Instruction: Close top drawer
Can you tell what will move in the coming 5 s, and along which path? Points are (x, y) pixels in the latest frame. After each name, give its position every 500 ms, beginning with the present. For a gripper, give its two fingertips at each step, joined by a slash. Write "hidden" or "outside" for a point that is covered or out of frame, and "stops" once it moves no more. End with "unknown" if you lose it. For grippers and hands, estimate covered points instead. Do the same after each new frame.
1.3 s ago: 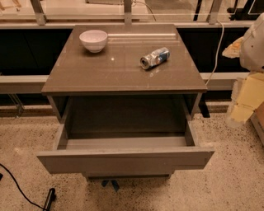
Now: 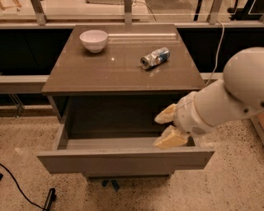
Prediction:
grey drawer: (126, 131) (126, 131) (126, 131) (126, 131) (126, 131) (126, 131) (126, 131) (126, 130) (126, 124) (126, 118) (125, 114)
robot gripper with yellow fingers: (156, 120)/(154, 145) (141, 141)/(140, 150) (134, 155)/(134, 159) (131, 167)/(131, 171) (129, 176)/(129, 180) (129, 174)/(129, 179) (127, 170)/(127, 174) (123, 164)/(123, 168) (113, 157)/(113, 162) (99, 150)/(99, 155) (91, 145)/(91, 150)

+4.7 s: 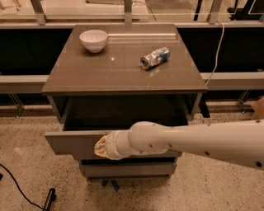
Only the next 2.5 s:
grey drawer: (125, 116) (125, 113) (125, 107) (124, 103) (124, 101) (124, 101)
robot gripper with yellow fingers: (95, 148)/(95, 152) (89, 144)/(89, 148) (88, 139)/(88, 143) (85, 133)/(85, 137) (85, 129)/(85, 133) (85, 127)/(85, 131)

